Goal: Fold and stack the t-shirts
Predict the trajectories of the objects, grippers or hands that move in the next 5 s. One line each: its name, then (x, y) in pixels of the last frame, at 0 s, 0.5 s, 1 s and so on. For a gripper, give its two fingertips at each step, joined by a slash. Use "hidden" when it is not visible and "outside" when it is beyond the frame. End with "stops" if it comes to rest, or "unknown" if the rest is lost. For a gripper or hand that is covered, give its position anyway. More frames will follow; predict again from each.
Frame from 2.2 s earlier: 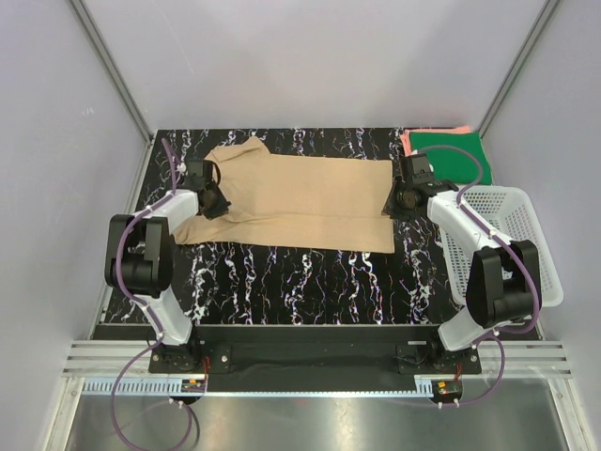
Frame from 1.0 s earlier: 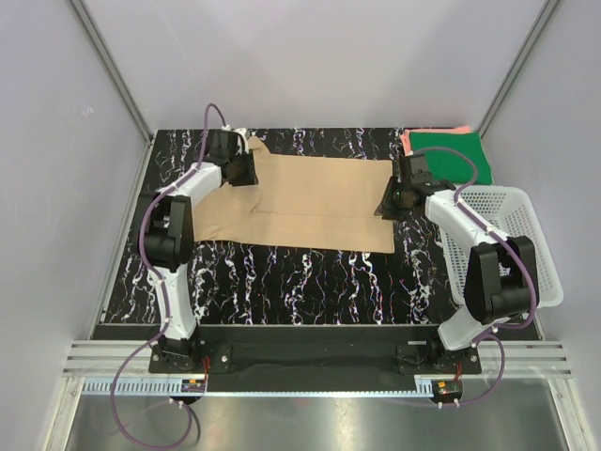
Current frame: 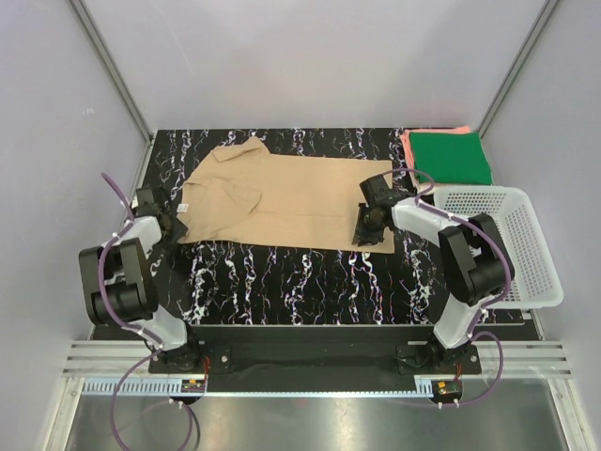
robot's left gripper: (175, 241)/(182, 234) (166, 230)/(171, 225) (164, 216)/(170, 211) (191, 184)/(191, 184) (208, 193)/(212, 190) (211, 191)/(215, 189) (214, 192)/(217, 191) (218, 190)/(218, 190) stops
robot's right gripper: (354, 242)/(358, 244) (369, 243)/(373, 245) (363, 229)/(369, 231) (274, 172)/(282, 172) (270, 193)/(276, 194) (270, 198)/(276, 199) (270, 199)/(274, 200) stops

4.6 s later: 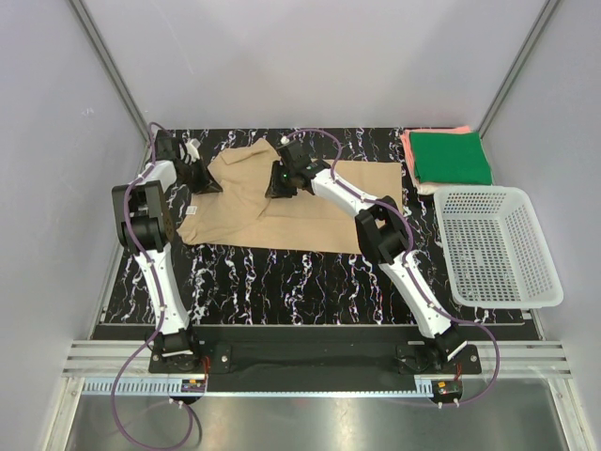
robot's left gripper: (222, 189)/(222, 189) (223, 189)/(223, 189) (230, 184)/(230, 184) (229, 185)/(229, 185) (229, 186)/(229, 186) (228, 185)/(228, 185) (223, 175)/(223, 175) (223, 171)/(223, 171) (200, 181)/(204, 180) (191, 220)/(202, 215) (183, 226)/(190, 223)
robot's right gripper: (267, 196)/(271, 197) (271, 197)/(271, 197) (273, 195)/(273, 195) (267, 194)/(273, 195) (267, 197)/(272, 198) (270, 194)/(270, 194) (275, 184)/(275, 184) (279, 189)/(279, 189) (295, 196)/(298, 196) (311, 227)/(315, 228) (330, 238)/(334, 239)

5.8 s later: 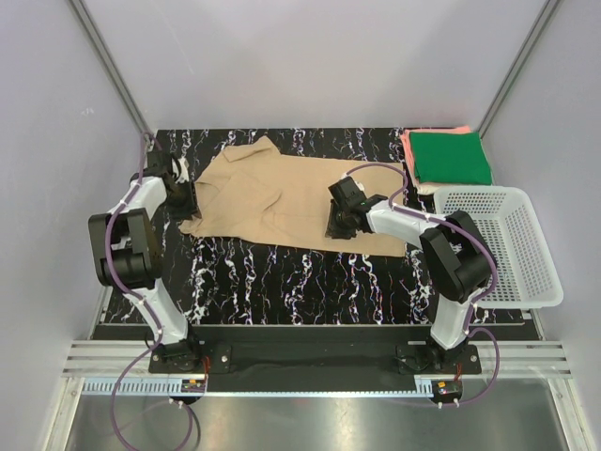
robot's left gripper: (193, 218)/(200, 216) (190, 226)/(190, 226) (184, 224)/(184, 224) (195, 196)/(195, 196) (205, 225)/(205, 225) (200, 223)/(200, 223) (190, 216)/(190, 216) (191, 206)/(192, 205) (193, 159)/(195, 158) (284, 193)/(286, 193) (228, 184)/(228, 184)
robot's right gripper: (327, 235)/(332, 236) (336, 238)/(340, 239) (338, 240)/(341, 241) (340, 242)/(343, 243) (349, 244)/(353, 245) (372, 232)/(375, 234) (388, 256)/(390, 258) (386, 246)/(389, 249) (381, 210)/(385, 213) (385, 211)/(390, 214) (356, 235)/(360, 237)

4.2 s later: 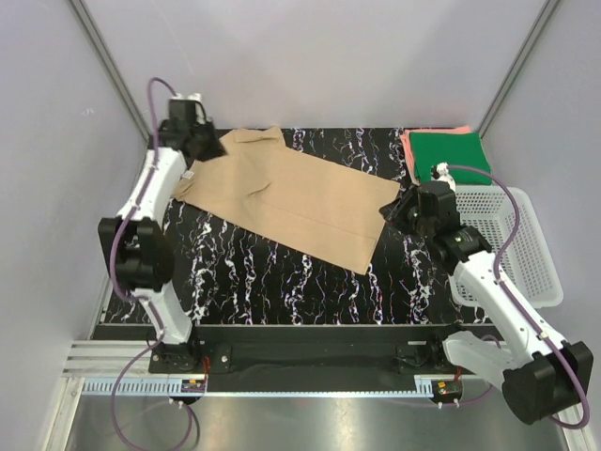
tan t-shirt: (288, 196) (288, 196) (288, 196) (288, 197) (276, 221) (274, 227) stops
robot's left gripper: (223, 154)/(225, 153) (278, 200)/(280, 200) (208, 181)/(208, 181) (206, 204)/(206, 204) (193, 241)/(193, 241) (185, 179)/(192, 176) (194, 159)/(201, 156) (202, 166)/(210, 162) (206, 162)/(211, 159) (208, 161)/(213, 158) (210, 160)/(216, 157)
robot's right gripper: (381, 210)/(386, 213) (380, 216)/(386, 219) (339, 237)/(343, 238) (340, 247)/(344, 248) (350, 270)/(353, 271) (340, 231)/(345, 232) (352, 190)/(359, 191) (342, 191)/(349, 192) (347, 188)/(353, 189) (344, 193)/(350, 194) (335, 190)/(342, 191)

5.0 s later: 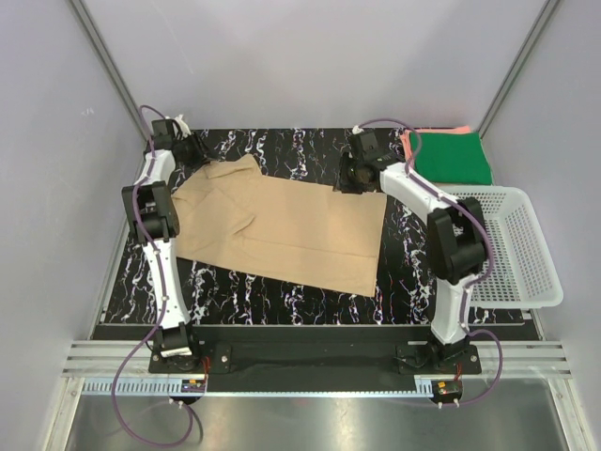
robot's left gripper: (210, 160)/(216, 157) (197, 147)/(204, 143) (200, 173)/(205, 170) (202, 169)/(207, 166) (205, 170)/(208, 168) (209, 165)/(209, 165) (210, 162)/(210, 162) (207, 156)/(207, 156) (199, 150)/(199, 150) stops
robot's right gripper: (335, 190)/(342, 191) (367, 179)/(374, 182) (377, 189)/(386, 192) (378, 193)/(387, 197) (380, 196)/(389, 200) (384, 195)/(392, 198) (387, 196)/(387, 196) (388, 195)/(388, 195) (388, 195)/(389, 195) (381, 191)/(387, 193) (381, 190)/(386, 192)

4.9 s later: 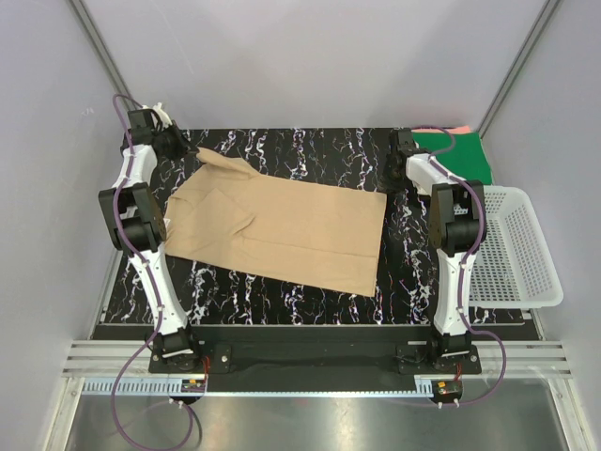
tan t-shirt: (273, 226) (273, 226) (273, 226) (273, 226) (273, 226) (273, 226) (269, 231) (265, 236) (264, 238) stops
robot's left gripper: (197, 150)/(197, 150) (197, 150)/(197, 150) (197, 150)/(197, 150) (197, 150)/(197, 150) (196, 150)/(196, 150) (189, 152)/(189, 152) (176, 162)/(176, 162) (170, 180)/(170, 180) (166, 184)/(166, 184) (165, 202)/(165, 202) (167, 212)/(167, 212)
robot's right gripper: (381, 190)/(386, 192) (381, 191)/(388, 193) (381, 193)/(388, 195) (379, 193)/(386, 195) (383, 196)/(383, 196) (390, 199)/(390, 199) (388, 203)/(388, 203) (382, 222)/(382, 222) (387, 222)/(387, 222) (383, 237)/(383, 237) (380, 240)/(384, 242)

